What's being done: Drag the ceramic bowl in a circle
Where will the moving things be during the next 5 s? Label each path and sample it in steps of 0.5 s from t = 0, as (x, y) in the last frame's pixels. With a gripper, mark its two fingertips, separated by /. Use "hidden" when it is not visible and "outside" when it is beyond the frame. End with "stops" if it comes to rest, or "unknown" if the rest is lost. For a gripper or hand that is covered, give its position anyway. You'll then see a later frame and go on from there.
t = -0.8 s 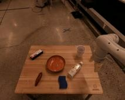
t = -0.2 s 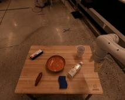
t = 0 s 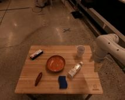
orange ceramic bowl: (56, 64) (56, 64) (56, 64) (56, 64) (56, 64) (56, 64) (56, 64) (56, 64) (56, 64) (56, 64) (52, 65)
robot's right gripper: (94, 71)/(88, 61) (94, 71)/(88, 61) (94, 71)/(88, 61) (94, 71)/(88, 60) (84, 67)/(76, 57) (74, 67)/(65, 60) (68, 64)/(59, 59) (67, 65)/(58, 60) (68, 66)/(59, 62) (65, 66)/(62, 65) (60, 67)/(59, 66)

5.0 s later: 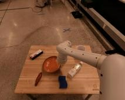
orange ceramic bowl: (52, 65) (47, 63) (46, 59) (51, 53) (58, 54) (64, 56) (67, 62) (62, 69) (53, 68) (48, 63) (51, 57)
robot's right gripper: (60, 67)/(59, 66) (55, 66)/(54, 66) (52, 61)/(52, 61) (57, 55)/(57, 55) (65, 53)/(65, 53) (73, 57)/(73, 56) (74, 64)/(74, 64) (71, 71)/(70, 71) (61, 70)/(60, 70) (56, 64)/(55, 64) (57, 58)/(56, 57)

